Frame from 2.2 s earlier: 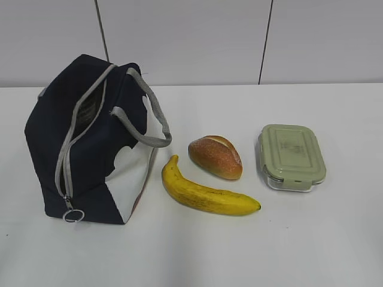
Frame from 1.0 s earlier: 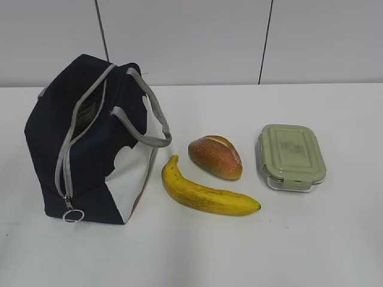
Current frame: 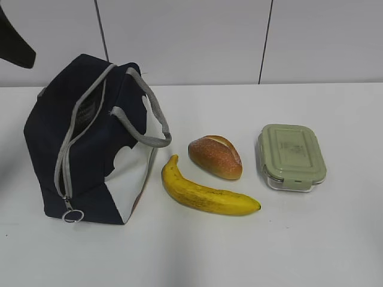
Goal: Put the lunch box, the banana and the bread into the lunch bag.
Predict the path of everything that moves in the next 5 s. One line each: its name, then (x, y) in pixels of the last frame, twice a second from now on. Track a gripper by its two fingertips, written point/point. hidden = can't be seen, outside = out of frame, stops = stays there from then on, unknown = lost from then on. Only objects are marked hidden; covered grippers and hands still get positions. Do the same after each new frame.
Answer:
robot's left gripper: outside/(28, 62) (38, 78)/(59, 72) (54, 89)/(68, 84) (66, 95)/(66, 95) (74, 91)/(74, 91) stops
robot's right gripper: outside outside outside outside outside outside outside outside outside (373, 127)/outside (325, 129)/(350, 133)

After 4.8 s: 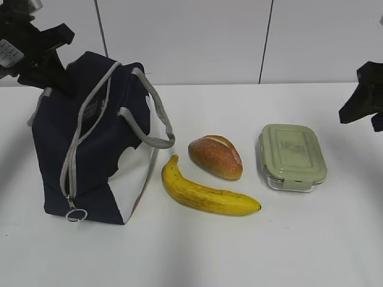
green-lidded lunch box: (292, 157) (292, 157) (292, 157) (292, 157) (292, 157) (290, 157) (289, 158) (288, 158) (288, 153) (292, 135) (254, 99)
robot's right gripper: (345, 121)/(373, 126) (322, 138)/(344, 142) (332, 141)/(347, 150) (332, 138)/(347, 145) (320, 141)/(335, 151) (307, 150)/(321, 160) (302, 156)/(314, 166) (302, 155)/(311, 163) (301, 151)/(310, 159) (305, 137)/(314, 145) (275, 107)/(286, 117)

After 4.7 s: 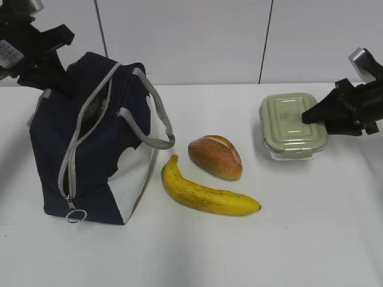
navy lunch bag: (96, 139) (100, 138) (103, 136) (106, 137) (114, 135) (113, 135) (112, 135) (110, 135) (108, 136) (107, 136) (105, 137)
green-lidded lunch box: (293, 126) (232, 84) (171, 42) (137, 69) (155, 104) (140, 112) (124, 126) (120, 132) (117, 139) (115, 141) (112, 142)
robot's left gripper: (74, 94)/(74, 94) (78, 91)/(78, 91) (85, 86)/(85, 86) (88, 84)/(88, 84) (89, 84)/(89, 84) (89, 85)/(89, 85) (89, 86)/(89, 86) stops
robot's right gripper: (305, 123)/(315, 132) (251, 90)/(263, 101) (195, 13)/(207, 33) (155, 57)/(172, 70) (168, 86)/(187, 94) (150, 107)/(170, 113) (129, 116)/(150, 121) (115, 129)/(136, 136) (109, 121)/(136, 126) (126, 78)/(154, 79) (158, 13)/(188, 11)

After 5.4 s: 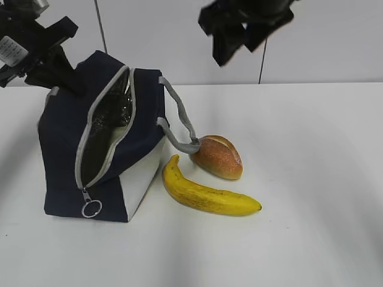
yellow banana: (206, 194) (206, 194) (206, 194) (206, 194) (210, 194) (229, 189) (255, 176) (226, 111) (143, 59) (124, 108) (107, 136)
robot's right gripper: (228, 61)/(251, 48) (249, 159)/(266, 142) (222, 180)/(232, 157) (206, 201)/(217, 176) (205, 208)/(213, 185) (223, 206)/(226, 192) (255, 187)/(260, 172) (215, 113)/(227, 103) (116, 38)/(135, 47) (115, 96)/(133, 103) (109, 98)/(139, 101)

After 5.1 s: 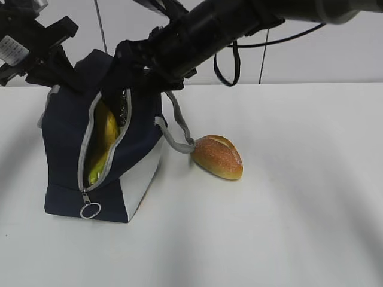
navy lunch bag: (104, 137) (104, 137) (104, 137) (104, 137) (104, 137) (104, 137) (104, 137) (106, 136) (110, 135) stops
green-lidded lunch box: (111, 146) (111, 146) (111, 146) (111, 146) (111, 146) (111, 146) (112, 146) (114, 146) (120, 148) stops
brown bread roll: (215, 157) (215, 157) (215, 157) (215, 157) (215, 158) (215, 159) (216, 133) (209, 70) (139, 71) (136, 113) (135, 132)
robot's left gripper: (83, 90)/(83, 90) (83, 90)/(83, 90) (83, 90)/(83, 90) (83, 90)/(83, 90) (83, 89)/(83, 89) (83, 89)/(83, 89) (83, 89)/(83, 89) (85, 87)/(85, 87) (90, 83)/(90, 83) stops
robot's right gripper: (114, 89)/(141, 90) (195, 87)/(217, 73) (224, 129)/(243, 111) (228, 136)/(249, 122) (215, 157)/(234, 143) (212, 162)/(225, 152) (231, 139)/(242, 129) (208, 73)/(224, 66) (142, 68)/(161, 71) (130, 101)/(157, 104) (129, 70)/(154, 73)

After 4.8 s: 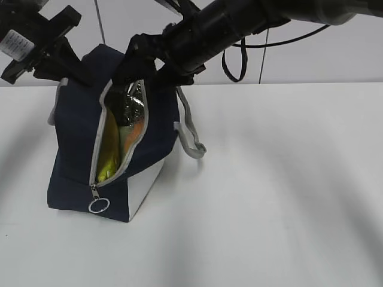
navy lunch bag: (111, 134) (111, 134) (111, 134) (112, 134) (125, 117) (151, 112) (177, 110) (195, 112) (198, 113) stops
green-lidded lunch box: (121, 149) (121, 149) (121, 149) (121, 149) hidden hidden hidden (198, 127) stops
yellow banana: (109, 142) (109, 142) (109, 142) (109, 142) hidden hidden hidden (189, 116) (191, 117) stops
brown bread roll: (135, 132) (135, 132) (135, 132) (137, 129) (139, 112) (158, 107) (180, 104) hidden hidden hidden hidden
robot's left gripper: (91, 83)/(91, 83) (91, 84)/(91, 84) (91, 84)/(91, 84) (91, 83)/(91, 83) (101, 75)/(101, 75) (151, 61)/(151, 61) (161, 74)/(161, 74) (158, 76)/(164, 70) (131, 65)/(146, 47) (99, 51)/(121, 40) (113, 43)/(135, 32)
robot's right gripper: (124, 81)/(152, 85) (168, 63)/(188, 64) (174, 76)/(194, 79) (166, 109)/(178, 111) (167, 81)/(167, 81) (205, 54)/(205, 54) (217, 68)/(218, 68) (206, 71)/(230, 68) (219, 32)/(249, 25) (245, 46)/(277, 29) (251, 123)/(282, 100)

